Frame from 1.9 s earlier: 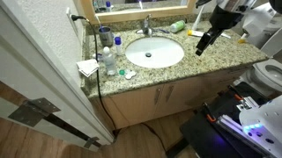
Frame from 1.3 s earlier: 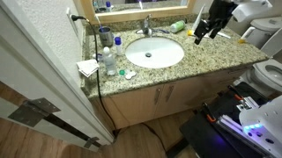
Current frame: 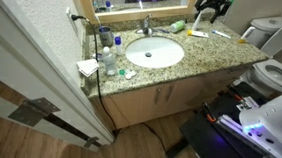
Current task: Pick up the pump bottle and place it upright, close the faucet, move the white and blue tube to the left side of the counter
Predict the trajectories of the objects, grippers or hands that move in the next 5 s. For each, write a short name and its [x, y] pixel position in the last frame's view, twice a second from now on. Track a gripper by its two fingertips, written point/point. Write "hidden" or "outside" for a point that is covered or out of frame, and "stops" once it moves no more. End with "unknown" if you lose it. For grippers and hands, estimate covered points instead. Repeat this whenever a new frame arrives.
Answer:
gripper: [210, 22]/[196, 19] [207, 22]/[193, 16] [204, 17]/[192, 10] [197, 15]/[188, 8] [196, 15]/[186, 7] [193, 22]/[184, 16] [188, 24]/[179, 18] [184, 25]/[176, 20] [183, 28]/[175, 23] [181, 31]/[173, 25] [183, 30]/[176, 24]

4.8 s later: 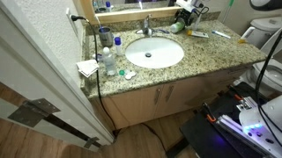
green pump bottle: [178, 26] [178, 26] [177, 26] [177, 24] [178, 18] [178, 18] [179, 18] [176, 21] hidden hidden hidden
gripper: [183, 30]/[175, 24] [182, 29]/[174, 24] [179, 31]/[172, 25] [178, 30]/[173, 26] [182, 23]/[175, 19] [181, 21]/[174, 18] [184, 21]/[176, 18] [180, 23]/[172, 21] [178, 25]/[170, 22] [181, 21]/[174, 19] [180, 23]/[172, 21]

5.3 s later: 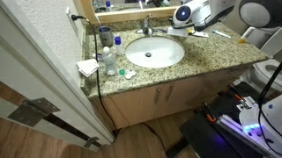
gripper: [181, 23]/[173, 22] [180, 26]/[172, 25] [180, 26]/[172, 25] [180, 26]/[172, 25] [180, 30]/[169, 29] [176, 31]/[165, 27] [176, 37]/[165, 33] [171, 34]/[160, 27] [164, 22]/[154, 10] [160, 12]/outside [165, 25]/[154, 15]

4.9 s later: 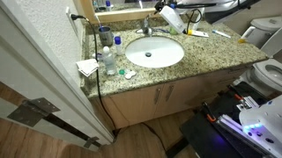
gripper: [165, 25]/[155, 15] [168, 35]/[156, 28] [169, 32]/[157, 24] [171, 38]/[158, 34] [175, 13]/[161, 10] [170, 14]/[155, 11] [166, 4]/outside [169, 13]/[155, 11] [165, 14]/[152, 12] [164, 14]/[151, 13] [159, 14]/[147, 13]

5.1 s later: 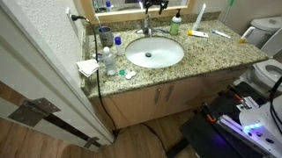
gripper: [159, 14]/[147, 13] [158, 16]/[146, 15] [156, 17]/[144, 16] [153, 17]/[147, 16] [151, 16]/[148, 16] [152, 20]/[148, 19] [151, 23]/[148, 22] [155, 27]/[148, 26] [169, 17]/[156, 16] [181, 5]/[166, 2] [180, 8]/[165, 5]

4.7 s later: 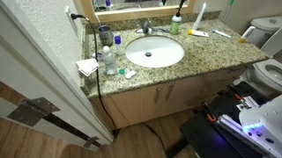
gripper: [179, 8]/[164, 6] [186, 3]/[171, 0] outside outside outside outside [220, 4]/[207, 0] [216, 6]/[204, 3] [213, 6]/[201, 3] [212, 6]/[201, 3] [210, 9]/[198, 6]

